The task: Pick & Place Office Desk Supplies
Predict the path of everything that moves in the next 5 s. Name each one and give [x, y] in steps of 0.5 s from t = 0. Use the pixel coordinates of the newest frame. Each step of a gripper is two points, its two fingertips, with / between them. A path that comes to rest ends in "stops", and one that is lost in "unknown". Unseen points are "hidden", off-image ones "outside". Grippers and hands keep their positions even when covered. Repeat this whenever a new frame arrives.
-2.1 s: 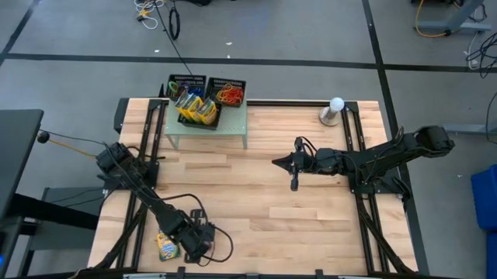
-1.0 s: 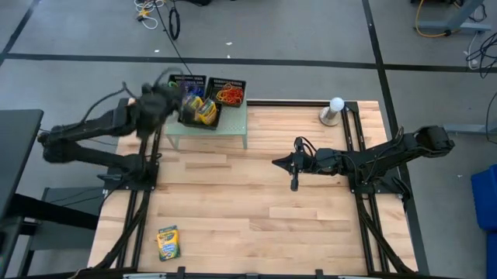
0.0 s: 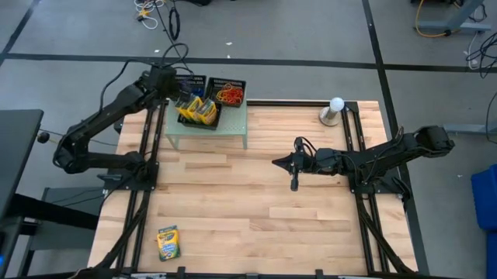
yellow crayon box: [168, 243] [168, 243] [168, 243] [168, 243] [169, 246] [171, 254] [172, 254] [171, 254] [171, 254] [173, 250] [182, 236]
robot's left gripper: [173, 80]/[178, 82] [168, 85]/[172, 88] [189, 161]/[189, 162] [176, 215]/[176, 215] [165, 225]/[166, 234] [167, 234]/[168, 243] [167, 237]/[167, 246] [166, 235]/[167, 245] [168, 230]/[168, 240] [167, 241]/[167, 249] [179, 226]/[179, 226]

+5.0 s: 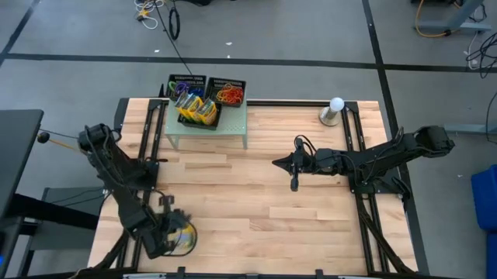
yellow crayon box: [182, 236] [216, 178] [227, 169] [229, 168] [232, 167] [234, 170] [235, 173] [234, 175] [229, 166] hidden hidden
robot's left gripper: [179, 226]/[179, 226] [210, 176]/[210, 176] [224, 162]/[224, 162] [225, 160]/[225, 161] [229, 163]/[229, 163] [228, 165]/[230, 175] [227, 165]/[229, 183] [228, 169]/[228, 184] [224, 169]/[224, 173] [207, 121]/[209, 124] [208, 118]/[210, 120]
robot's right gripper: [272, 162]/[272, 162] [256, 168]/[256, 166] [241, 180]/[242, 169] [239, 180]/[240, 168] [239, 174]/[241, 165] [240, 173]/[240, 171] [239, 176]/[239, 174] [239, 179]/[239, 177] [239, 178]/[239, 173] [241, 177]/[241, 174] [241, 177]/[241, 176]

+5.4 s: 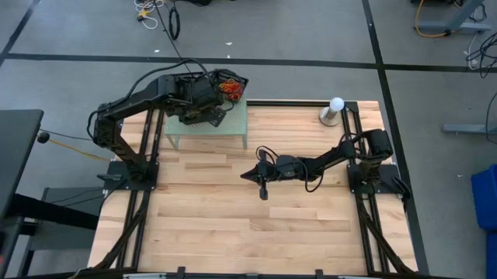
yellow crayon box: hidden hidden hidden hidden [218, 95] [217, 95] hidden hidden [200, 111] stops
robot's left gripper: [206, 102]/[209, 104] [206, 103]/[209, 105] [205, 106]/[208, 107] [205, 104]/[208, 105] [208, 107]/[210, 109] [203, 115]/[206, 116] [202, 113]/[205, 114] [202, 110]/[208, 114] [198, 101]/[208, 109] [196, 98]/[203, 105] [202, 103]/[203, 105]

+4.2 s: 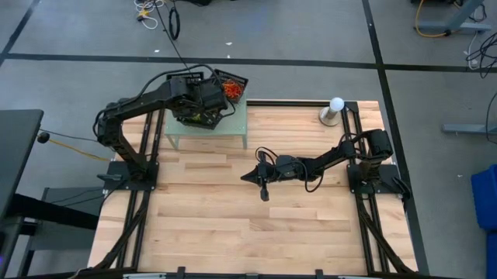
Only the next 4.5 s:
robot's left gripper: [197, 99]/[206, 107] [198, 98]/[202, 103] [213, 122]/[213, 122] [225, 156]/[225, 156] [212, 156]/[212, 156] [196, 150]/[196, 150] [192, 140]/[192, 141] [192, 134]/[192, 134] [194, 140]/[194, 140] [194, 140]/[195, 140]
robot's right gripper: [241, 179]/[241, 178] [241, 179]/[241, 178] [253, 170]/[253, 170] [274, 161]/[274, 161] [298, 158]/[298, 158] [308, 154]/[308, 154] [312, 147]/[312, 147] [314, 141]/[314, 141] stops

